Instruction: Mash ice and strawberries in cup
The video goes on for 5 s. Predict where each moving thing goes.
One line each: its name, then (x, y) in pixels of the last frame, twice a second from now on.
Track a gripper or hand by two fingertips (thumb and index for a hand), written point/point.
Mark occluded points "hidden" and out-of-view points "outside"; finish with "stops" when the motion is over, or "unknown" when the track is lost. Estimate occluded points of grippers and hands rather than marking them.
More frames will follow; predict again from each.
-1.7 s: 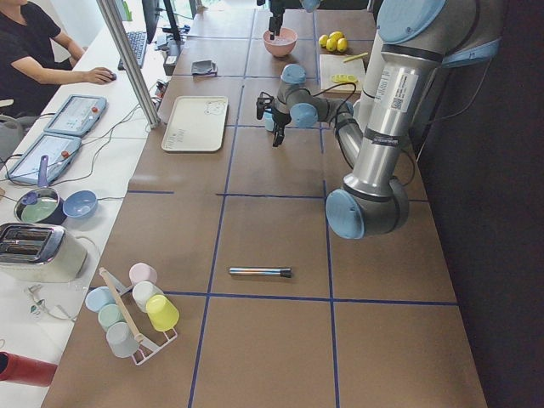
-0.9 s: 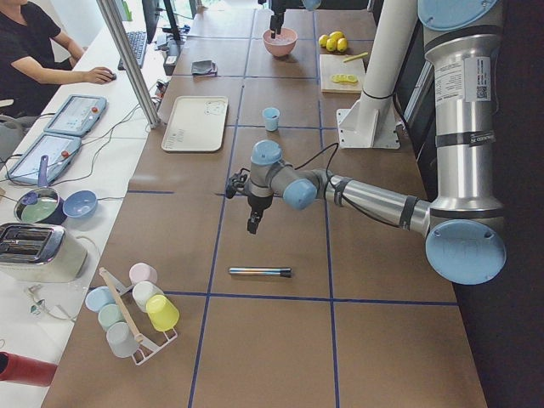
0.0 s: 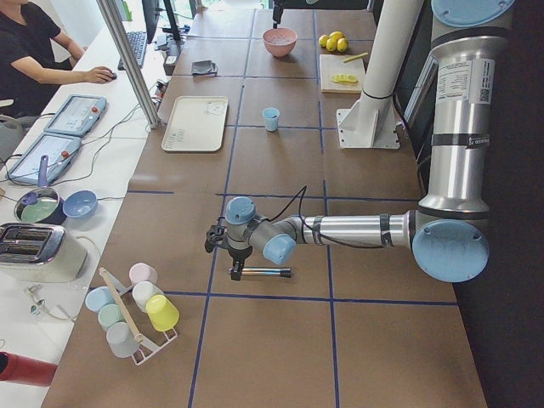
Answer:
steel muddler with black tip: (260, 272) (260, 272) (260, 272) (259, 269) (259, 266) (257, 248) (251, 165) (254, 139) (257, 114) (261, 89) (263, 81)
robot's left gripper: (238, 278)/(243, 259) (240, 281)/(245, 262) (244, 281)/(248, 262) (246, 282)/(250, 263) (247, 279)/(249, 266) (246, 252)/(247, 245) (239, 167)/(242, 160) (254, 99)/(258, 94) (252, 82)/(256, 77) (252, 82)/(256, 79) (255, 74)/(260, 70)
robot's right gripper: (276, 32)/(279, 28) (276, 31)/(279, 27) (276, 31)/(279, 27) (276, 32)/(279, 27) (276, 31)/(279, 27) (277, 31)/(280, 27) (277, 26)/(280, 23) (276, 20)/(280, 18) stops

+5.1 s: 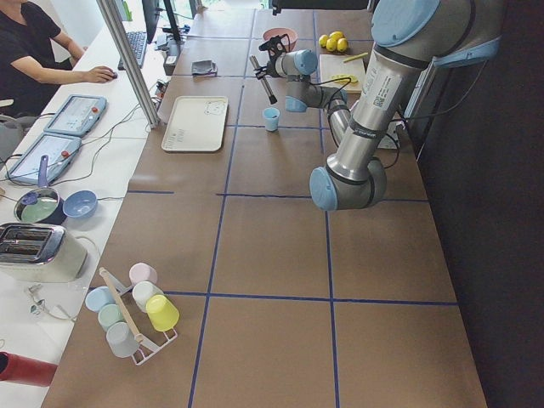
steel muddler with black tip: (264, 79) (265, 83) (265, 86) (264, 90) (264, 94) (265, 96) (265, 95) (260, 100) (252, 106) (245, 113) (238, 142)
hand on the left: (78, 60)/(85, 59) (78, 60)/(85, 59) (78, 60)/(85, 59) (78, 60)/(85, 59) (78, 60)/(85, 59) (86, 55)/(93, 53) (104, 44)/(110, 40) (109, 45)/(115, 42) (111, 50)/(117, 48) (113, 54)/(119, 53) (114, 56)/(120, 55)
robot's left gripper: (256, 72)/(260, 69) (259, 76)/(263, 72) (259, 80)/(263, 77) (258, 82)/(261, 79) (257, 88)/(261, 85) (258, 91)/(262, 88) (259, 89)/(263, 86) (260, 79)/(264, 76) (251, 69)/(256, 66) (240, 94)/(245, 91) (221, 135)/(225, 131)

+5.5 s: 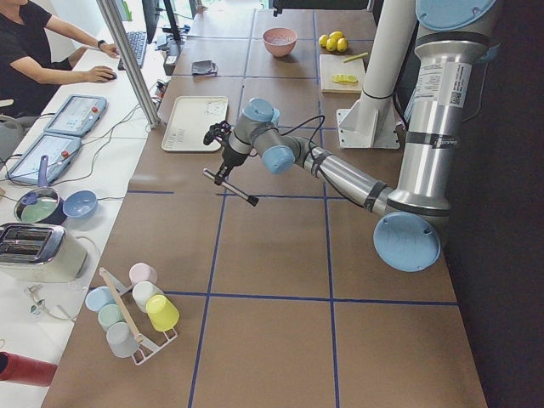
steel muddler with black tip: (230, 187) (243, 220) (255, 253) (256, 263) (256, 272) (257, 277) stops
hand on the left: (114, 56)/(120, 55) (114, 56)/(120, 56) (114, 56)/(120, 56) (114, 56)/(120, 56) (114, 56)/(120, 56) (114, 57)/(119, 58) (113, 60)/(119, 62) (105, 62)/(111, 64) (89, 62)/(95, 62) (76, 62)/(83, 60) (76, 62)/(83, 60)
robot's left gripper: (217, 182)/(220, 178) (237, 229)/(239, 223) (242, 257)/(244, 251) (244, 269)/(245, 263) (244, 278)/(245, 272) (243, 282)/(245, 275) (242, 284)/(245, 269) (235, 270)/(238, 247) (224, 267)/(229, 240) (226, 283)/(232, 253) (233, 289)/(238, 258)
robot's right gripper: (277, 20)/(281, 18) (278, 19)/(282, 16) (278, 18)/(282, 16) (278, 18)/(282, 16) (278, 18)/(282, 16) (278, 18)/(282, 16) (278, 18)/(282, 16) (278, 18)/(282, 15) (280, 17)/(281, 12) (285, 17)/(284, 11) (282, 12)/(280, 6)

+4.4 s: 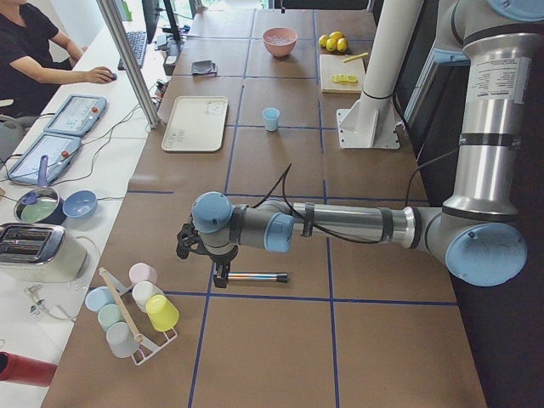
hand on the right: (106, 73)/(114, 76) (106, 73)/(114, 76) (106, 73)/(114, 76) (106, 73)/(114, 76) (106, 73)/(114, 76) (98, 71)/(106, 75) (88, 68)/(96, 73) (78, 72)/(85, 77) (69, 83)/(75, 88) (60, 94)/(65, 98) (48, 71)/(48, 80)
hand on the left: (76, 62)/(83, 60) (76, 62)/(83, 60) (76, 62)/(83, 60) (75, 63)/(81, 62) (71, 66)/(77, 66) (69, 67)/(76, 68) (68, 66)/(75, 68) (68, 65)/(74, 69) (68, 65)/(73, 69) (68, 65)/(72, 70) outside
robot's left gripper: (226, 281)/(231, 251) (233, 288)/(237, 258) (237, 290)/(241, 260) (256, 288)/(260, 258) (264, 293)/(267, 263) (263, 299)/(267, 268) (263, 296)/(266, 266) (264, 299)/(268, 269) stops

